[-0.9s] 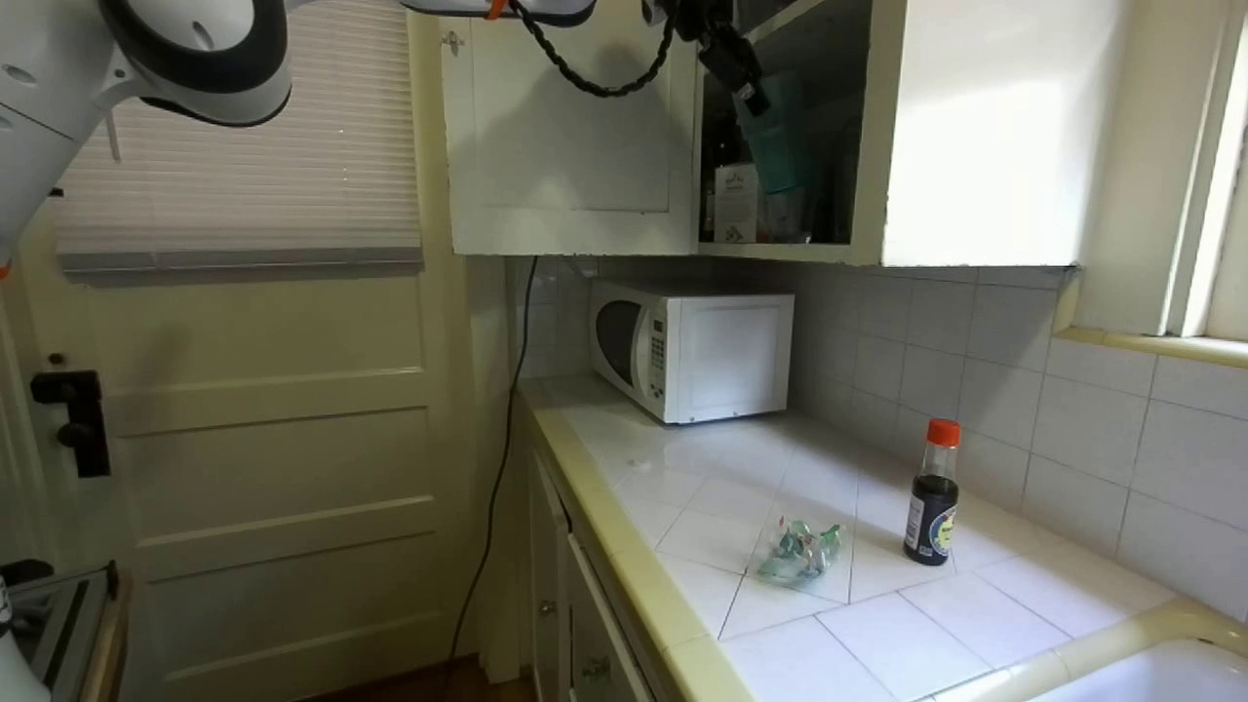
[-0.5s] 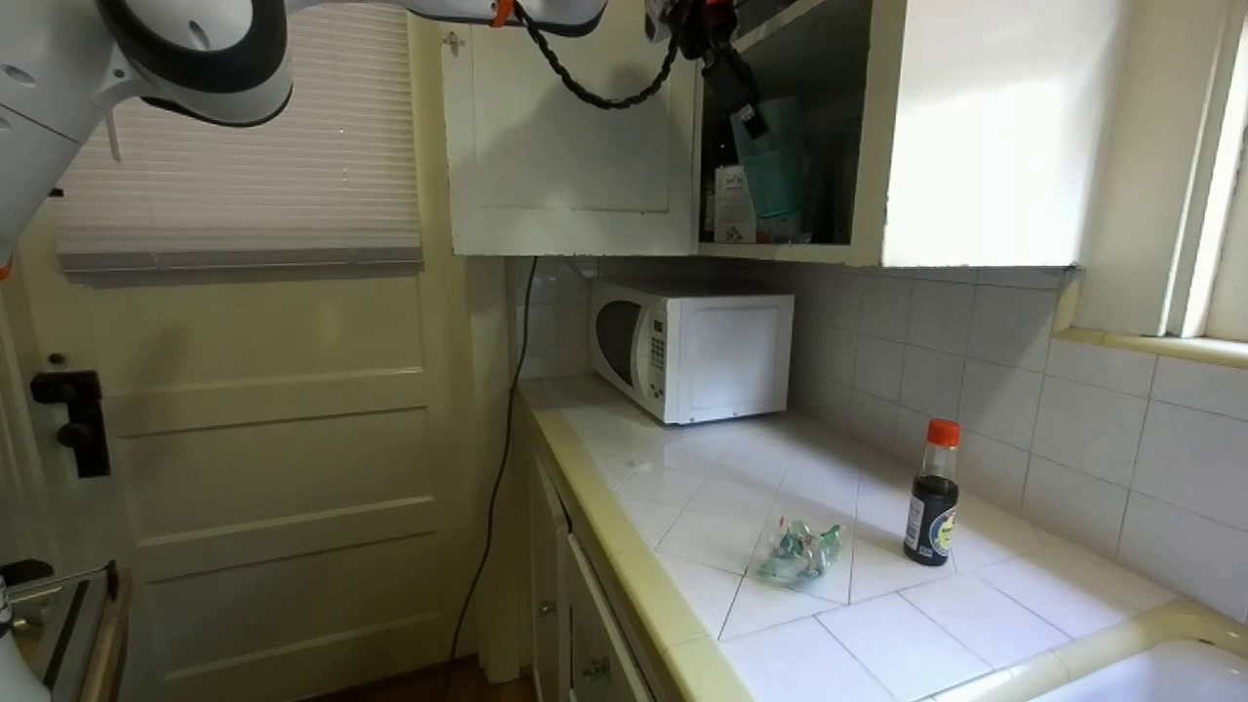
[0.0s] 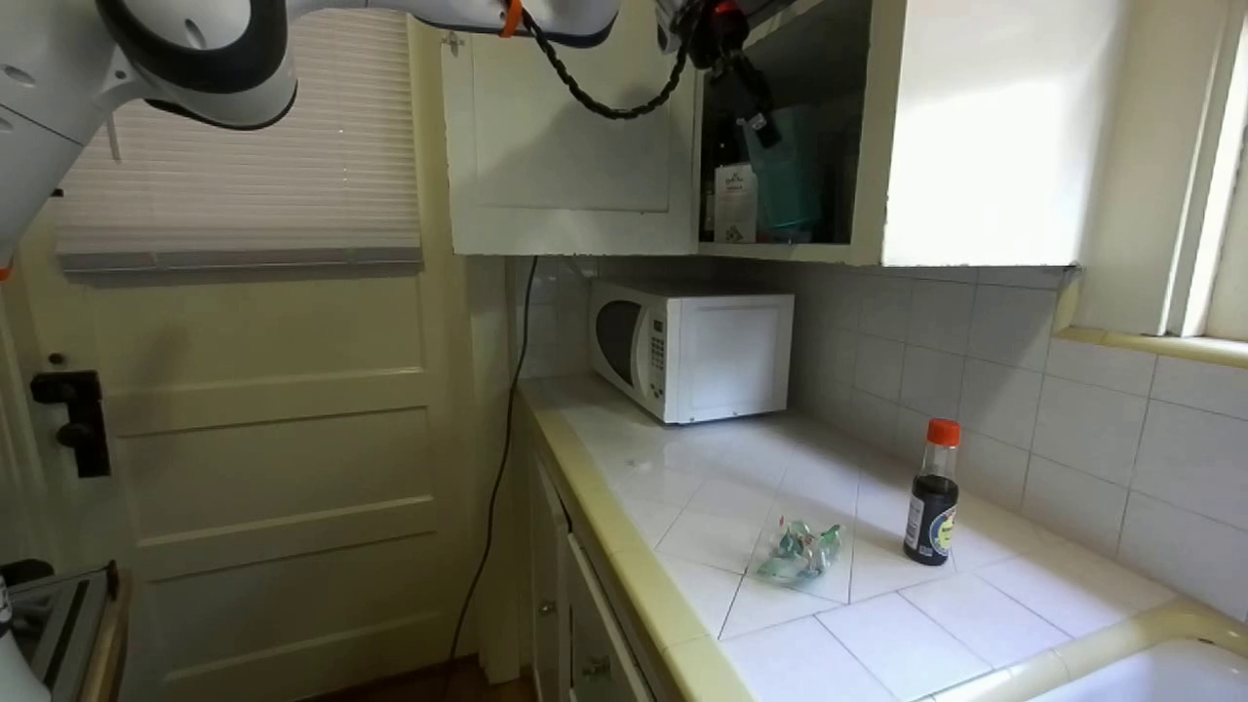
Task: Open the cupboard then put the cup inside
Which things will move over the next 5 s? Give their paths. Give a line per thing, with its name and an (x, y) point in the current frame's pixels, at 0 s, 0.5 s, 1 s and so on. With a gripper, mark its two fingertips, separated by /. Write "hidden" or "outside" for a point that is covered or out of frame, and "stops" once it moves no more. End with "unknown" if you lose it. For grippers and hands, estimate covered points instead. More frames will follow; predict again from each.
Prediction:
teal plastic cup: (784, 168) (788, 166) (798, 179) (799, 183) (796, 185) (801, 185) (803, 183) (808, 185) stops
gripper: (777, 143)/(775, 143) (780, 141)/(778, 142) (792, 152)/(791, 152) (794, 155)/(793, 155) (800, 150)/(791, 153) (801, 151)/(800, 152) (802, 145)/(801, 145) (806, 151)/(805, 152) (810, 146)/(801, 151) (812, 122)/(795, 130) (791, 73)/(770, 79)

